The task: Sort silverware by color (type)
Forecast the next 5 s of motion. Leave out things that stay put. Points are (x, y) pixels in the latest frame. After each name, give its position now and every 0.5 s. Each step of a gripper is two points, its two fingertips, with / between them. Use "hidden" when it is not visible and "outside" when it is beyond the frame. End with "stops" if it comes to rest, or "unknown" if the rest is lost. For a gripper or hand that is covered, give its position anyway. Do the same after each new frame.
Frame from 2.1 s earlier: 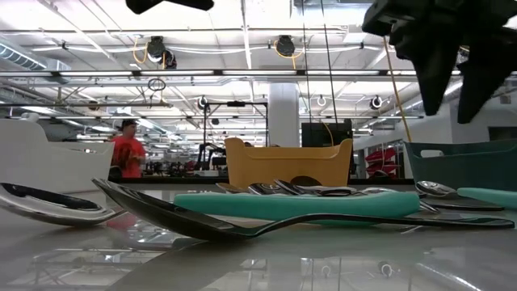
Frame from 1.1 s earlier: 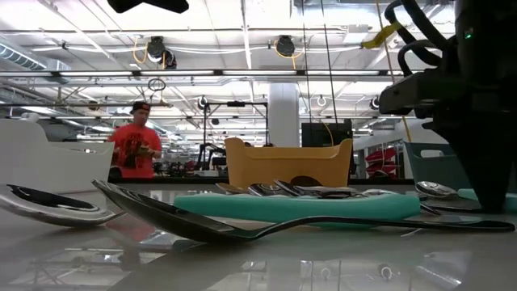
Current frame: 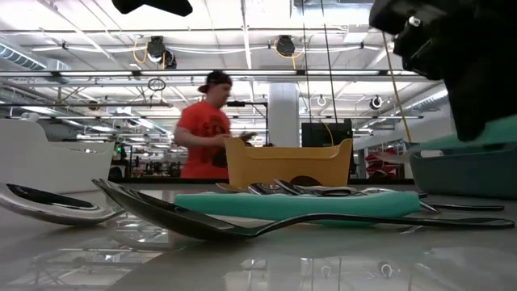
teal-handled spoon: (460, 141) (425, 75) (365, 29) (326, 55) (303, 78) (294, 118) hidden hidden hidden hidden hidden
robot's left gripper: (191, 12)/outside (194, 15)/outside (205, 29)/outside (208, 31)/outside (216, 43)/(238, 2) (215, 46)/(237, 6) (214, 47)/(237, 6) (214, 49)/(236, 11) (206, 55)/(218, 12) (195, 14)/outside (241, 35)/outside
robot's right gripper: (476, 154)/(493, 159) (416, 73)/(428, 81) (367, 40)/(372, 46) (348, 67)/(347, 69) (325, 85)/(323, 85) (310, 128)/(307, 128) (318, 163)/(316, 162) (316, 147)/(315, 143) (322, 77)/(331, 85) (371, 28)/(376, 45) (481, 8)/(457, 26)

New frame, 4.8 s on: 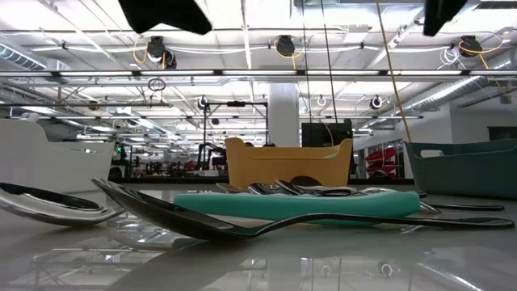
teal-handled spoon: (215, 206) (215, 206) (215, 206) (194, 205) (186, 208) (210, 190) (273, 100) hidden hidden hidden hidden
robot's left gripper: (208, 28)/outside (238, 108)/(246, 43) (243, 180)/(247, 167) (251, 209)/(259, 219) (212, 247)/(201, 265) (219, 231)/(218, 234) (304, 114)/(309, 111) outside outside outside outside
robot's right gripper: (446, 29)/(433, 42) outside/(511, 3) outside outside outside outside/(501, 1) outside outside outside outside outside

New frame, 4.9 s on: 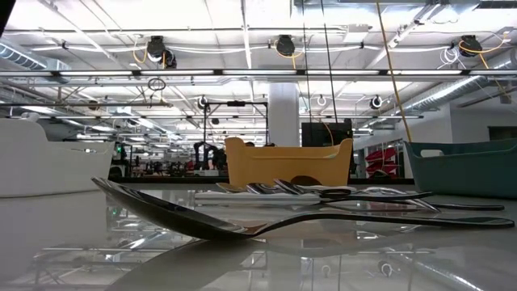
teal-handled spoon: hidden hidden hidden (339, 27) (306, 49) hidden hidden hidden hidden hidden hidden
robot's left gripper: outside outside outside outside outside outside outside (326, 10)/outside (321, 11)/outside (280, 26)/outside (273, 12)/outside
robot's right gripper: outside outside outside outside (339, 23)/(338, 27) (320, 92)/(321, 94) (325, 125)/(326, 126) (338, 85)/(341, 94) (391, 1)/(390, 28) outside/(428, 14) outside/(458, 7)

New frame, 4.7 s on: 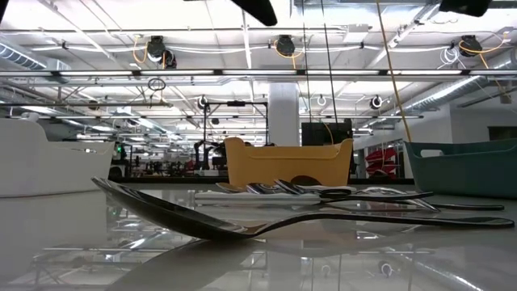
all-metal spoon: (279, 220) (279, 220) (279, 220) (279, 220) (279, 220) (281, 220) (288, 221) (290, 81) hidden hidden hidden
robot's left gripper: (272, 22)/outside outside (315, 75)/outside (344, 139)/(419, 101) (325, 123)/(374, 94) (305, 239)/(350, 261) (350, 248)/(353, 250) (343, 98)/(343, 98) outside outside outside
robot's right gripper: outside/(448, 13) outside/(467, 3) outside outside outside outside outside outside outside outside outside

